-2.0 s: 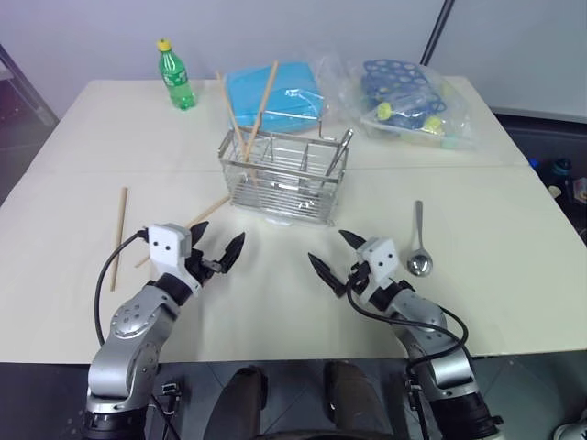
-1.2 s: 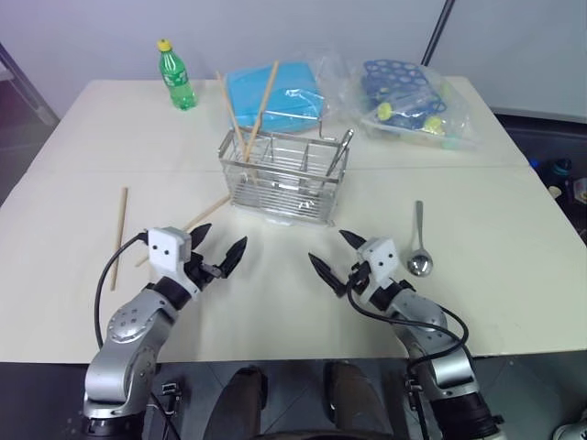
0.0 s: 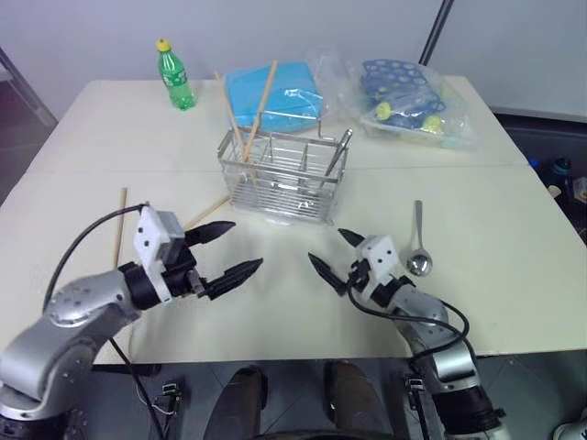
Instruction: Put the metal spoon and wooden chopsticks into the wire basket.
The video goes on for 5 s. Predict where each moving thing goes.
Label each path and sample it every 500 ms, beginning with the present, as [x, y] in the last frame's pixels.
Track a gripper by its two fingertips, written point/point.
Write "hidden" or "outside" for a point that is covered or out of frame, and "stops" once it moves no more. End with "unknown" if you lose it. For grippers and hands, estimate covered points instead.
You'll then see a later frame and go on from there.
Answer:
metal spoon: [419, 240] [419, 240] [419, 240] [419, 240] [419, 240] [419, 240] [418, 220] [415, 194] [376, 148] [337, 101] [312, 83]
left gripper: [236, 224]/[263, 259] [253, 223]/[271, 268] [271, 231]/[290, 276] [283, 230]/[305, 274] [288, 226]/[312, 269] [285, 233]/[306, 277] [275, 224]/[296, 265] [265, 213]/[286, 251] [248, 201]/[275, 235] [231, 189]/[263, 219] [219, 180]/[255, 206]
right gripper: [308, 253]/[338, 229] [362, 217]/[398, 203] [426, 211]/[461, 181] [415, 218]/[446, 183] [404, 225]/[429, 207] [390, 230]/[420, 221] [401, 212]/[414, 210] [410, 189]/[414, 188] [371, 148]/[376, 147] [332, 107]/[339, 105] [306, 88]/[317, 85]

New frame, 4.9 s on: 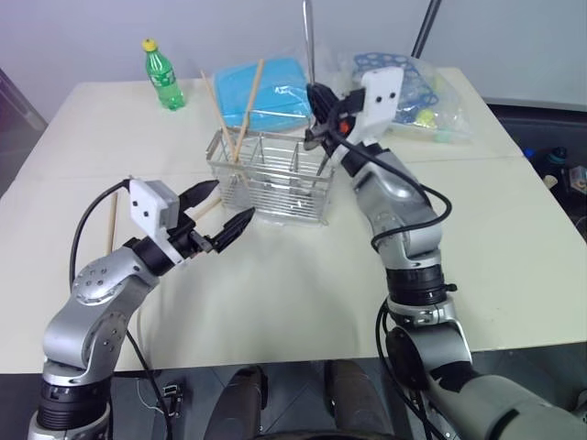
metal spoon: [312, 75] [315, 114] [318, 154] [319, 162] [321, 162] [323, 162] [326, 162] [327, 162] stops
wooden chopstick: [175, 235] [175, 235] [175, 235] [176, 234] [178, 234] [179, 233] [181, 232] [182, 232] [182, 232] [182, 236] [161, 198]
wire basket: [272, 176] [272, 176] [272, 176] [274, 176] [276, 176] [278, 176] [281, 176] [282, 176] stops
left gripper: [219, 181]/[255, 207] [219, 177]/[255, 204] [218, 174]/[254, 201] [195, 178]/[231, 203] [167, 192]/[204, 213] [154, 184]/[190, 206] [165, 197]/[192, 222] [174, 206]/[197, 232] [184, 214]/[201, 239] [191, 227]/[196, 235] [167, 191]/[169, 195]
right gripper: [307, 85]/[315, 83] [301, 97]/[326, 90] [295, 108]/[337, 97] [314, 142]/[355, 122] [329, 232]/[359, 197] [328, 261]/[350, 213] [316, 275]/[334, 220] [314, 282]/[332, 227] [314, 285]/[333, 231] [314, 281]/[335, 228] [313, 279]/[334, 227]

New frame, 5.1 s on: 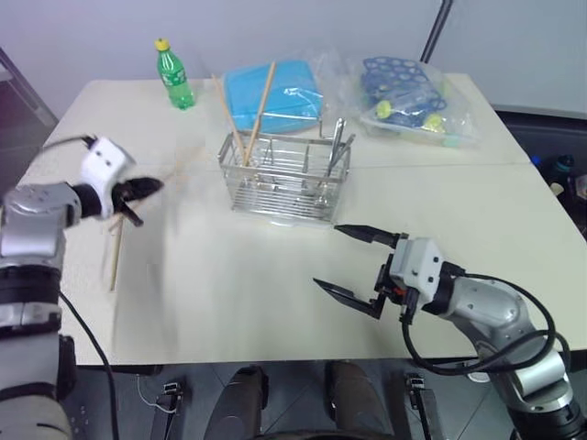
wooden chopstick: [156, 188] [185, 142] [214, 97] [243, 67] [255, 92] [257, 136] [261, 141] [266, 145] stops
left gripper: [160, 181]/[163, 185] [187, 132]/[191, 135] [214, 82]/[219, 84] [240, 48]/[247, 49] [243, 69]/[257, 72] [221, 94]/[247, 102] [176, 137]/[193, 145] [132, 179]/[139, 188] [125, 217]/[127, 225] [127, 224]/[131, 232] [129, 226]/[135, 234]
right gripper: [313, 279]/[334, 226] [311, 247]/[340, 200] [309, 216]/[346, 174] [306, 191]/[349, 153] [306, 192]/[349, 154] [303, 199]/[342, 158] [298, 215]/[329, 169] [293, 231]/[316, 180] [291, 239]/[311, 187] [299, 259]/[314, 204] [301, 265]/[316, 209]

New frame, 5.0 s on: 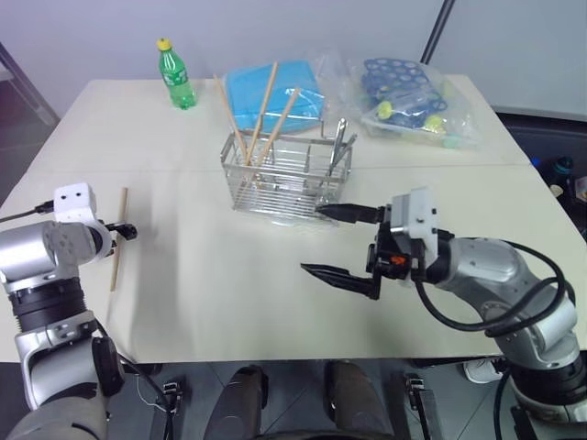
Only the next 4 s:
wooden chopstick: [118, 239] [116, 212] [138, 158] [188, 121] [238, 84] [259, 86] [256, 110] [255, 133] [254, 134]
left gripper: [129, 226]/[135, 234] [116, 207]/[118, 211] [136, 153]/[140, 157] [186, 121]/[191, 124] [236, 89]/[242, 91] [255, 86]/[265, 90] [247, 93]/[266, 100] [232, 96]/[268, 112] [206, 98]/[245, 126]
right gripper: [301, 265]/[316, 209] [302, 258]/[318, 204] [305, 241]/[325, 193] [305, 224]/[331, 179] [305, 207]/[336, 165] [307, 195]/[341, 156] [310, 193]/[346, 157] [312, 195]/[348, 159] [319, 201]/[351, 163]

